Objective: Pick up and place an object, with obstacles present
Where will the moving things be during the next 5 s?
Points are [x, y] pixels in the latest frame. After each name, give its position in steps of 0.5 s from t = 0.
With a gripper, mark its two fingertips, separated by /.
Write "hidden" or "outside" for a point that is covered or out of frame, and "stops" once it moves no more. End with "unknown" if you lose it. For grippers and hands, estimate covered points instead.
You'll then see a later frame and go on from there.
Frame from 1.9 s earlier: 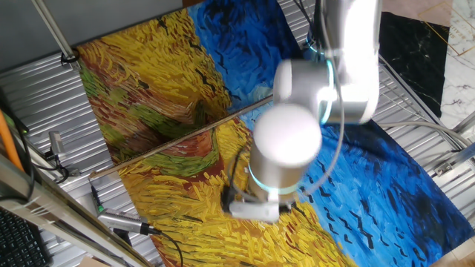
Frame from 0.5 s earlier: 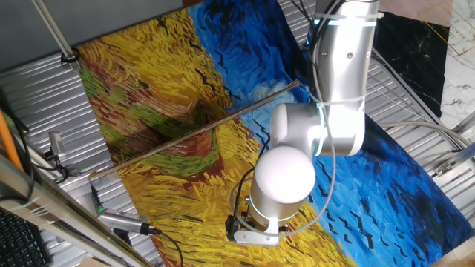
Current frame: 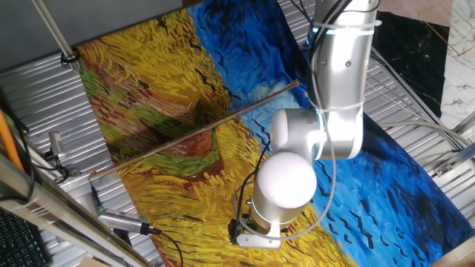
gripper: [265, 231]/[259, 231] [265, 231]/[259, 230] [265, 231]/[259, 230] [262, 230]/[256, 229] [259, 226]/[253, 225] [257, 227]/[251, 226] [257, 227]/[251, 226] [265, 227]/[246, 224] [272, 218]/[251, 215] [277, 206]/[259, 204] [278, 199]/[263, 197]

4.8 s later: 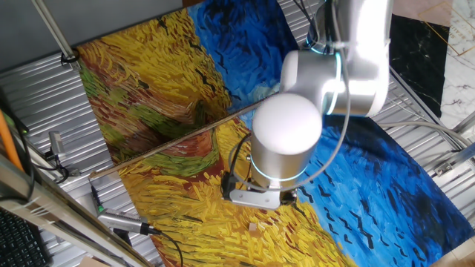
gripper: [278, 200]/[263, 198] [277, 195]/[268, 194] [272, 197]/[272, 197] [272, 195]/[272, 195] [274, 179]/[274, 179] [264, 146]/[264, 146] [263, 140]/[263, 140] [263, 139]/[263, 139] [236, 119]/[236, 119] [217, 99]/[217, 99] [214, 87]/[214, 87]

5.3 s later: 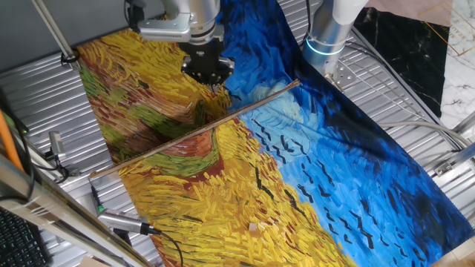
gripper: [213, 87]/[213, 87] [206, 82]/[206, 82] [187, 60]/[187, 60] [183, 51]/[183, 51] [183, 51]/[183, 51] [172, 52]/[172, 52] [165, 58]/[165, 58] [167, 62]/[167, 62] [167, 56]/[167, 56] [166, 55]/[166, 55] [162, 60]/[162, 60]

